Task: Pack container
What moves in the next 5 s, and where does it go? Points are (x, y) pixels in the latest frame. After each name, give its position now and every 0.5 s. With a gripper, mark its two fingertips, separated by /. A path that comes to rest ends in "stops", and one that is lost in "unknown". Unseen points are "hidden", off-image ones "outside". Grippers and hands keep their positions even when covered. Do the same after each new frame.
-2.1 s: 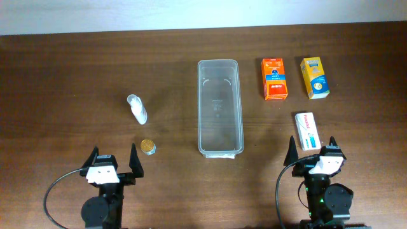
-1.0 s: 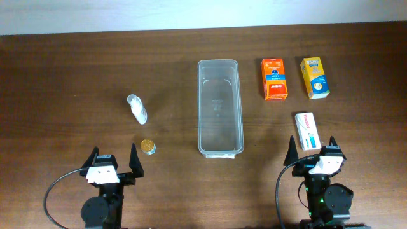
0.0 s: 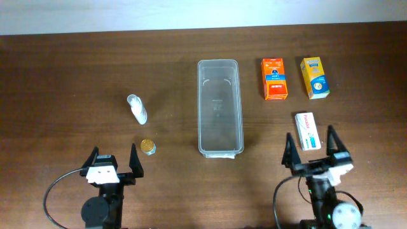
robot's right gripper: (289, 133)/(324, 127) (320, 93)/(369, 87) (297, 59)/(335, 52) (282, 55)/(314, 48) (283, 37)/(315, 31) (263, 62)/(290, 58) (260, 71)/(287, 69) (264, 76)/(290, 76) (262, 79)/(288, 78) (262, 82)/(285, 81) (260, 84)/(279, 83)

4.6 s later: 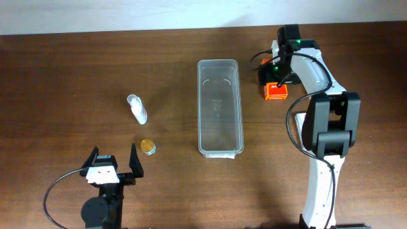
orange medicine box: (274, 79) (274, 73) (275, 67) (279, 54) (246, 59) (229, 78) (223, 116) (219, 139) stops
robot's right gripper: (261, 82)/(285, 81) (262, 84)/(277, 83) (265, 72)/(281, 72) (272, 53)/(290, 53) (228, 61)/(245, 61) (213, 78)/(233, 76) (207, 79)/(226, 79) (206, 76)/(227, 78) (207, 65)/(224, 68) (216, 63)/(251, 63) (228, 64)/(257, 64)

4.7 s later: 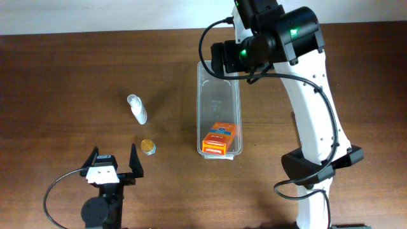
robot's right gripper: (213, 66)/(247, 63) (251, 79)/(272, 80) (240, 127)/(244, 127) (228, 139)/(231, 139) (222, 151)/(224, 151) (219, 153)/(221, 153) (219, 154)/(222, 153) (223, 152)/(226, 152) (240, 104)/(259, 105) (289, 70)/(310, 76) (325, 52)/(354, 59)

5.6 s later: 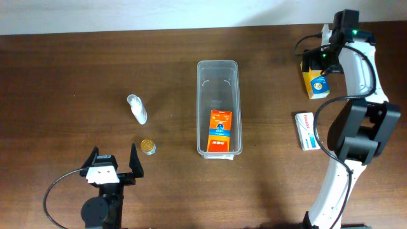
yellow and blue Woods box: (315, 78) (315, 78) (314, 78) (314, 79) (311, 63) (283, 70) (237, 93) (219, 105) (218, 111) (218, 116) (218, 121)
robot's right gripper: (304, 67)/(332, 68) (299, 78)/(326, 76) (304, 79)/(318, 78) (306, 79)/(316, 79) (309, 62)/(320, 64) (273, 50)/(285, 51) (212, 83)/(228, 82) (205, 109)/(220, 110) (209, 120)/(223, 120) (210, 115)/(223, 115) (210, 121)/(224, 121)

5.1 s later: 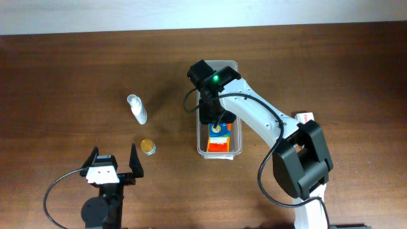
yellow and blue Woods box: (218, 122) (216, 124) (216, 128) (217, 129) (221, 130) stops
robot's right gripper: (209, 121)/(223, 120) (207, 124)/(222, 123) (207, 128)/(222, 128) (207, 128)/(222, 127) (212, 134)/(227, 133) (202, 123)/(229, 123) (247, 74)/(283, 76) (293, 94)/(328, 93) (302, 115)/(334, 113) (293, 127)/(322, 125) (288, 137)/(315, 134)

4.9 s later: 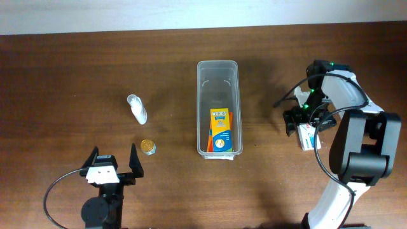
white Panadol box: (308, 131) (308, 131) (301, 132) (300, 131) (299, 131) (298, 130) (300, 104) (260, 85) (221, 65) (219, 67) (218, 72)
robot's right gripper: (288, 134)/(316, 132) (287, 135)/(312, 132) (293, 133)/(306, 132) (293, 131)/(304, 131) (290, 130)/(304, 130) (291, 130)/(301, 130) (292, 103)/(303, 104) (251, 62)/(264, 63) (213, 64)/(226, 63) (210, 65)/(223, 66) (210, 73)/(222, 74)

